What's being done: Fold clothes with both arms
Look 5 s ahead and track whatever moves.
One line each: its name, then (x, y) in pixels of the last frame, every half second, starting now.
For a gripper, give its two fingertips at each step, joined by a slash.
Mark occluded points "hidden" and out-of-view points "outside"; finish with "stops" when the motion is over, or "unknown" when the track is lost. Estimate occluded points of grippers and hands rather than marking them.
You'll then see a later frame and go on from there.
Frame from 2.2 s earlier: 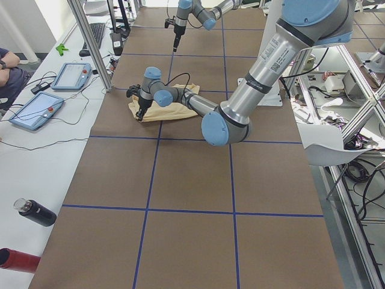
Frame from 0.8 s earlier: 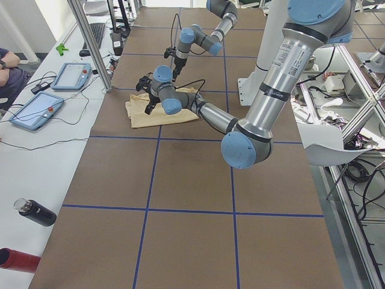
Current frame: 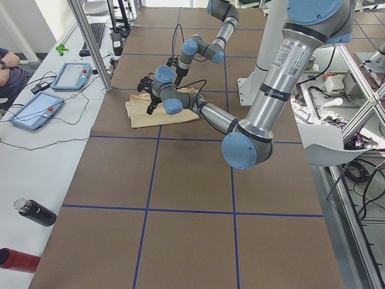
pale yellow shirt: (163, 109) (163, 109) (163, 109) (165, 107) (178, 93) stops
robot's right gripper: (175, 90)/(178, 84) (176, 90)/(178, 86) (177, 89)/(177, 88) (180, 83)/(180, 83) (194, 73)/(194, 73) (197, 75)/(198, 73) (197, 83)/(197, 76) (201, 84)/(199, 78) (202, 84)/(200, 80) (203, 83)/(202, 80) (204, 77)/(204, 77)

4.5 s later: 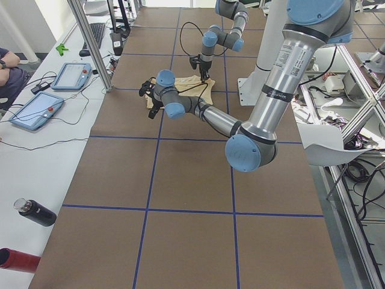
robot's left gripper: (152, 117)/(160, 106) (152, 117)/(160, 106) (153, 117)/(160, 106) (153, 117)/(160, 105) (170, 108)/(175, 95) (200, 105)/(202, 93) (209, 105)/(210, 97) (209, 106)/(210, 98) (210, 105)/(210, 99) stops
robot's right gripper: (203, 83)/(202, 80) (204, 77)/(204, 77) (205, 73)/(205, 73) (202, 73)/(202, 70) (195, 68)/(194, 61) (195, 61)/(195, 54) stops

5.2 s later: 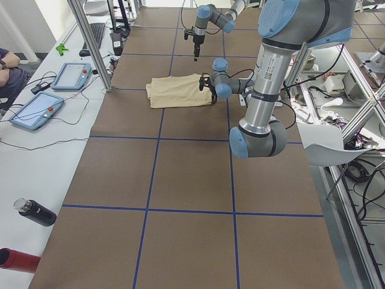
pale yellow shirt: (181, 92) (181, 91) (181, 91) (181, 91) (181, 91) (181, 91) (181, 91) (184, 89) (190, 85) stops
robot's left gripper: (213, 104)/(213, 99) (213, 101)/(213, 101) (213, 100)/(213, 100) (213, 100)/(213, 100) (213, 100)/(213, 100) (213, 100)/(213, 100) (213, 100)/(213, 100) (214, 98)/(214, 98) (220, 85)/(220, 85) (222, 83)/(222, 82) (206, 82)/(206, 81)
robot's right gripper: (195, 61)/(195, 55) (194, 64)/(195, 58) (194, 73)/(197, 67) (197, 78)/(199, 72) (198, 79)/(199, 74) (198, 79)/(199, 75) (199, 77)/(199, 77) (199, 75)/(199, 75) (209, 67)/(209, 67) (213, 62)/(213, 62) (201, 62)/(201, 62)

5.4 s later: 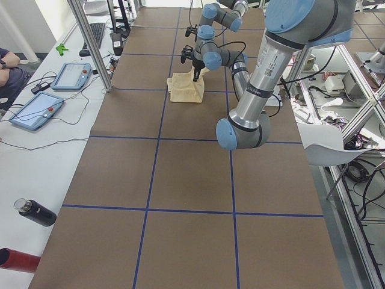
robot's left gripper: (195, 81)/(195, 81) (183, 85)/(184, 85) (175, 93)/(175, 93) (171, 95)/(173, 89) (169, 100)/(175, 90) (169, 101)/(175, 91) (170, 101)/(176, 91) (170, 99)/(176, 88) stops
robot's right gripper: (195, 61)/(195, 60) (187, 65)/(187, 65) (181, 70)/(181, 70) (177, 70)/(179, 66) (186, 77)/(190, 70) (195, 86)/(199, 78) (190, 85)/(194, 79) (182, 83)/(184, 79) (163, 78)/(164, 77) (157, 78)/(161, 72) (173, 75)/(176, 67)

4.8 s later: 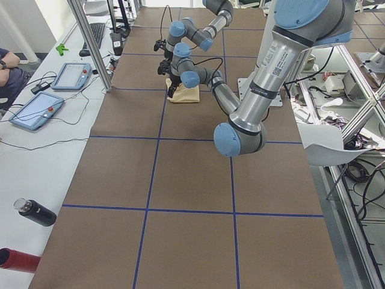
robot's left gripper: (171, 97)/(177, 87) (172, 98)/(178, 88) (172, 98)/(178, 88) (172, 98)/(178, 87) (172, 98)/(178, 87) (173, 98)/(178, 87) (174, 98)/(179, 87) (179, 96)/(185, 84) (170, 104)/(180, 95) (149, 138)/(164, 129) (141, 176)/(157, 163)
robot's right gripper: (164, 75)/(168, 67) (178, 78)/(181, 71) (180, 79)/(181, 73) (179, 78)/(181, 73) (178, 75)/(178, 74) (168, 71)/(168, 71) (162, 77)/(163, 72) (165, 63)/(167, 55) (175, 38)/(174, 30) (186, 16)/(183, 9) (199, 5)/(197, 0)

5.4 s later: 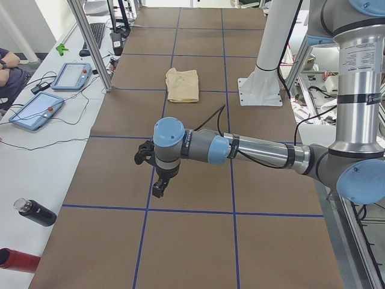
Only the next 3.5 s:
robot's left gripper: (160, 194)/(172, 175) (165, 198)/(176, 179) (168, 203)/(177, 183) (169, 206)/(178, 186) (168, 205)/(178, 185) stops

